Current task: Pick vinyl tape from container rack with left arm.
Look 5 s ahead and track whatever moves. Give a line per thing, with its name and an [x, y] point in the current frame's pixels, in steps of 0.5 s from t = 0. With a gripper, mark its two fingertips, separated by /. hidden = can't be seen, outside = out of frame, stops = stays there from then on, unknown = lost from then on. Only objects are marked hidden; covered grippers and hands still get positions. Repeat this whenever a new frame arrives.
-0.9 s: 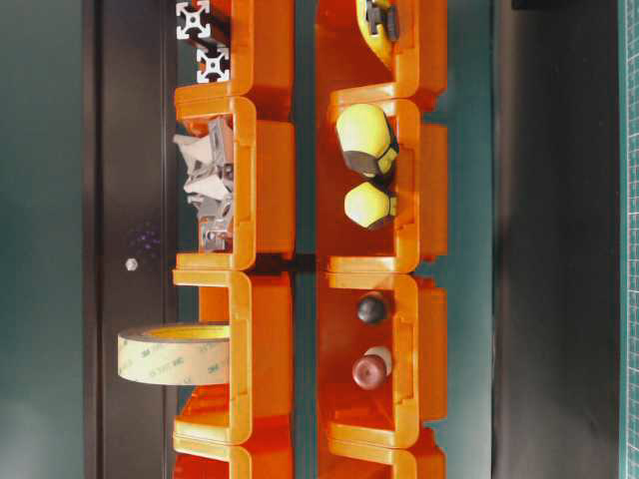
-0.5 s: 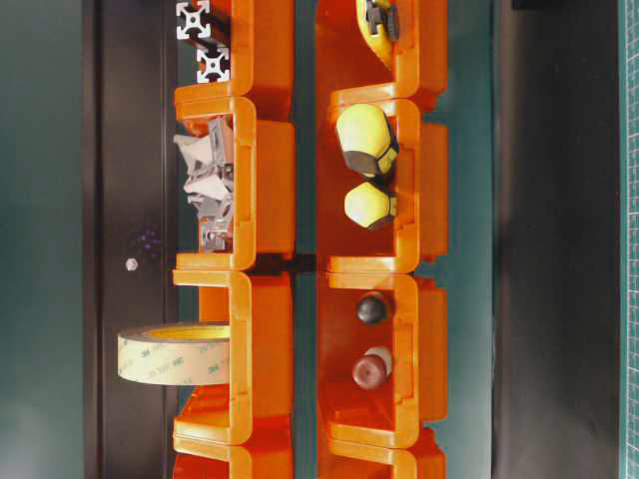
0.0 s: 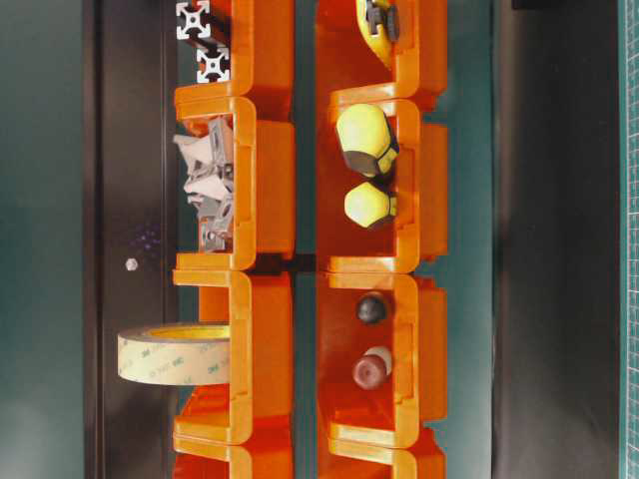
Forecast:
red vinyl tape roll: [203, 471] [203, 471] [203, 471] [203, 471] [203, 471] [136, 470] [69, 469] hidden hidden [343, 463] [486, 431]

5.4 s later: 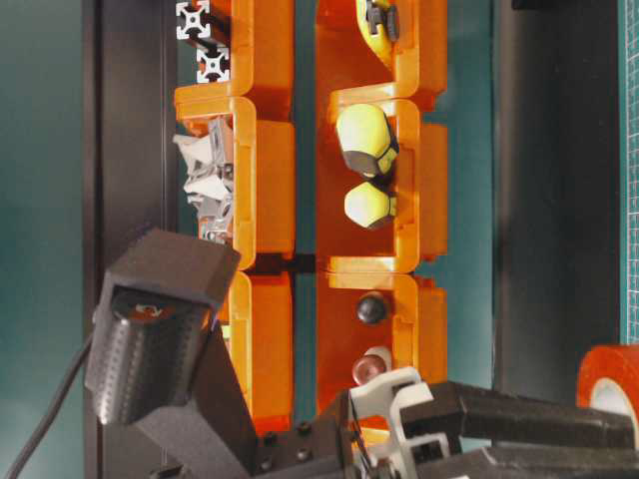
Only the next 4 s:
black robot gripper: [631, 432]/[637, 462] [637, 404]/[637, 465] [620, 405]/[623, 477] outside outside outside outside outside outside

